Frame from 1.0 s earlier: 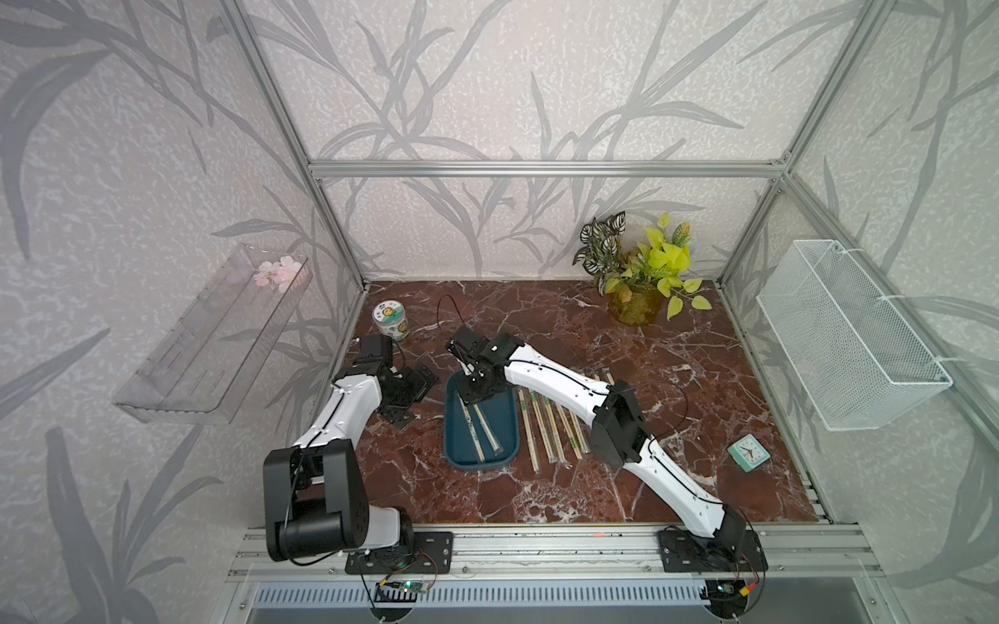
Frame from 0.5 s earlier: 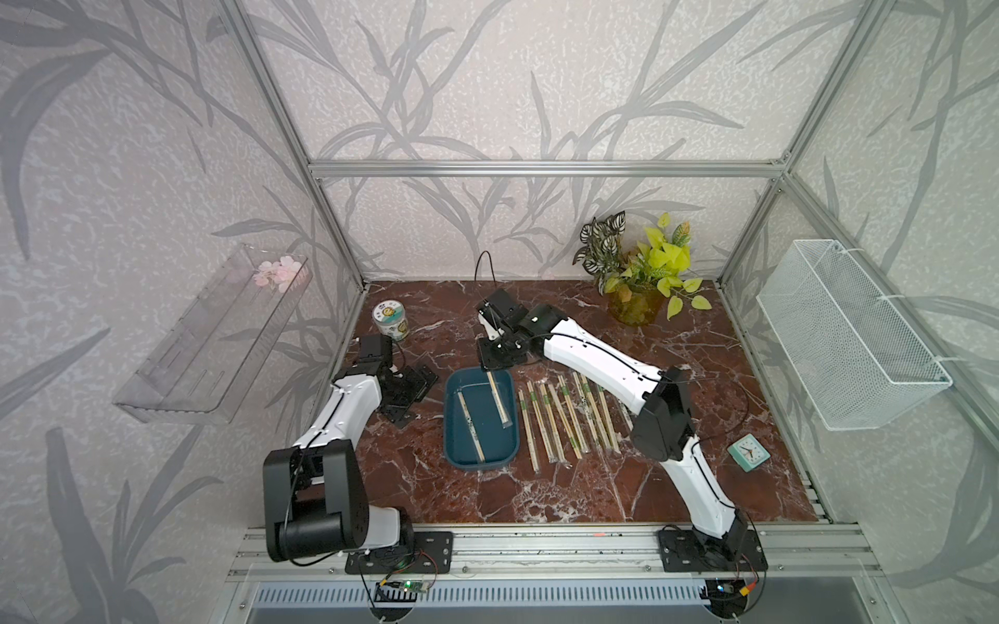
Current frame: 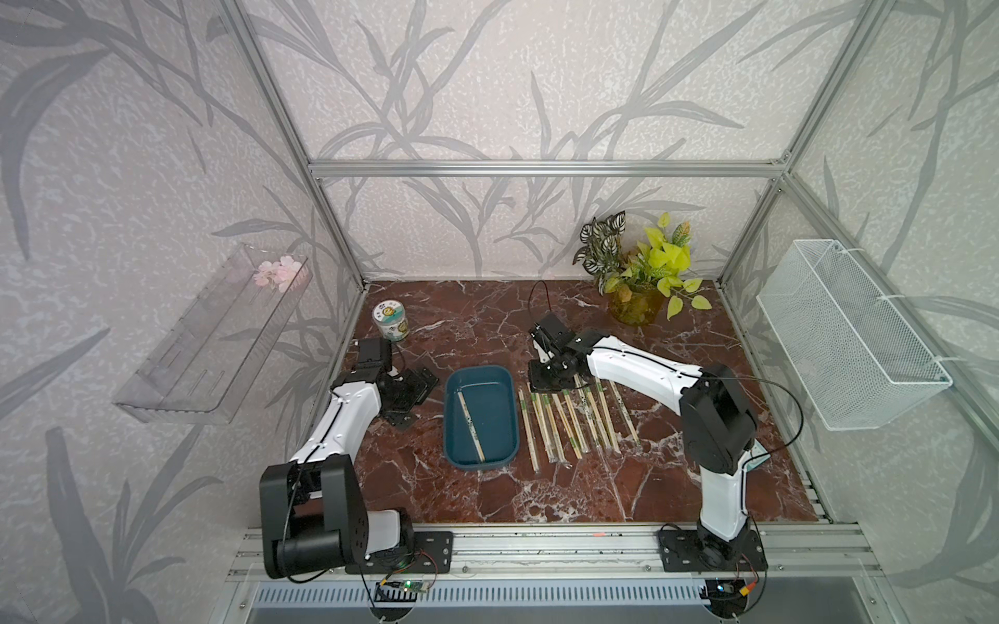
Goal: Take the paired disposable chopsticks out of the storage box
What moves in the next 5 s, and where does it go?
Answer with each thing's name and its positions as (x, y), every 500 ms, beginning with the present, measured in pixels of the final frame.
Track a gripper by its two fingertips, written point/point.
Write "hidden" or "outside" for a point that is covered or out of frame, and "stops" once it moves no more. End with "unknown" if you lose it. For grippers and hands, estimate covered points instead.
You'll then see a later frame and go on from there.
wrapped disposable chopsticks: (549, 412) (533, 427) (517, 439) (507, 443) stops
robot's left gripper: (418, 415)/(441, 383) (418, 417)/(442, 384) (419, 417)/(442, 384) (420, 416)/(443, 384) (420, 416)/(443, 384) (415, 415)/(439, 383) (403, 417)/(425, 383) stops
robot's right gripper: (533, 389)/(535, 389) (522, 410)/(524, 410) (509, 418)/(511, 419) (503, 419)/(513, 420) (507, 404)/(519, 403) (472, 385)/(487, 381) (443, 418)/(459, 408) (451, 425)/(466, 415) (450, 423)/(464, 413) (454, 416)/(458, 414) (454, 413)/(456, 412)

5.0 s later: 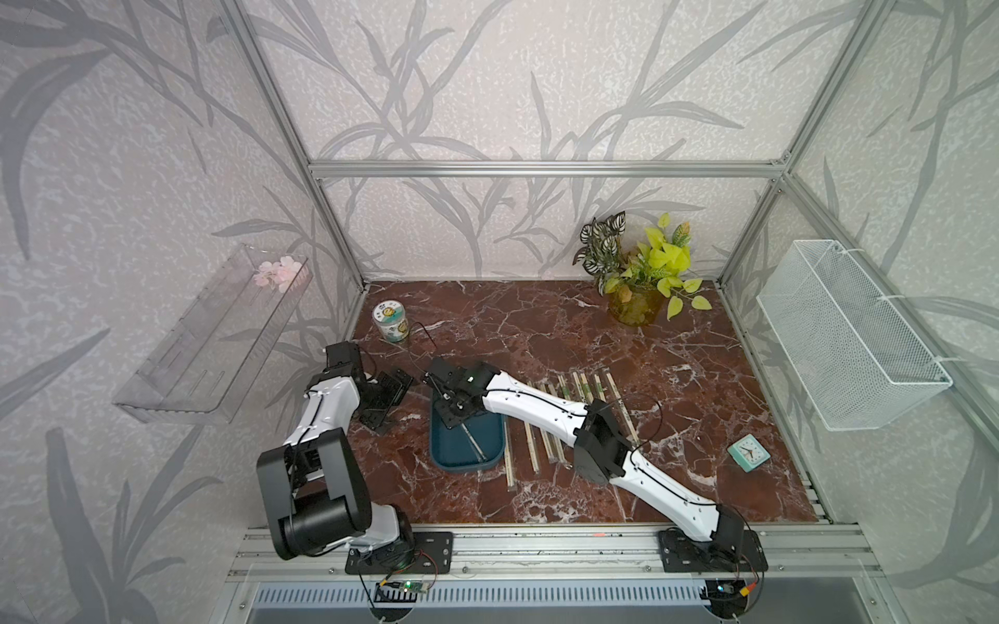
wrapped disposable chopsticks: (464, 426) (464, 417) (475, 382) (562, 395) (544, 418) (525, 433) stops
robot's left gripper: (397, 419)/(417, 384) (398, 418)/(418, 383) (400, 420)/(419, 385) (402, 424)/(422, 388) (405, 424)/(425, 389) (406, 424)/(426, 389) (407, 421)/(428, 387) (376, 372)/(404, 343) (353, 375)/(392, 355) (383, 382)/(423, 373) (393, 372)/(431, 366)
robot's right gripper: (454, 413)/(456, 412) (452, 398)/(453, 397) (467, 360)/(468, 360) (531, 369)/(533, 369) (524, 398)/(525, 398) (515, 417)/(517, 417) (509, 420)/(521, 420) (519, 363)/(553, 366) (603, 342)/(639, 344) (648, 361)/(687, 364) (642, 371)/(679, 369)

